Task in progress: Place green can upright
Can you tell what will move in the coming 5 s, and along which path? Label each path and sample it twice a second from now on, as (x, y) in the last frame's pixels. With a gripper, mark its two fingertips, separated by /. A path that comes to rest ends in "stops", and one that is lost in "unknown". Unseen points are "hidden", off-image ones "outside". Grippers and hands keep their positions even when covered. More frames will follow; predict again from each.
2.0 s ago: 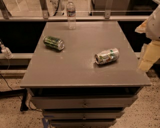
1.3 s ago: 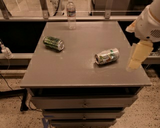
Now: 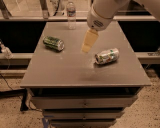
green can: (54, 43) (54, 43) (54, 43) (54, 43) (54, 43) (54, 43) (54, 43) (54, 42) (54, 39) (54, 35) (52, 34)
robot gripper: (84, 53)/(90, 22) (71, 52)/(78, 22) (57, 51)/(66, 22) (48, 50)/(57, 23) (42, 49)/(52, 24) (42, 51)/(53, 28) (44, 53)/(54, 32) (45, 50)/(52, 36) (45, 45)/(51, 33) (45, 39)/(50, 29) (43, 36)/(48, 27)

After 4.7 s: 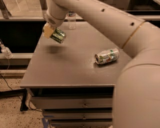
green can: (54, 34) (51, 34) (49, 33) (47, 33) (43, 36) (40, 39) (38, 42) (37, 45) (38, 46) (39, 46) (40, 46)
robot gripper: (46, 37)/(50, 28) (42, 35)/(47, 26) (40, 32)/(45, 24) (38, 31)/(42, 24) (33, 34)/(38, 27) (30, 38)/(35, 30) (28, 41)/(33, 33) (27, 43)/(32, 36) (28, 45)/(34, 37) (30, 46)/(36, 38) (31, 51)/(44, 35)

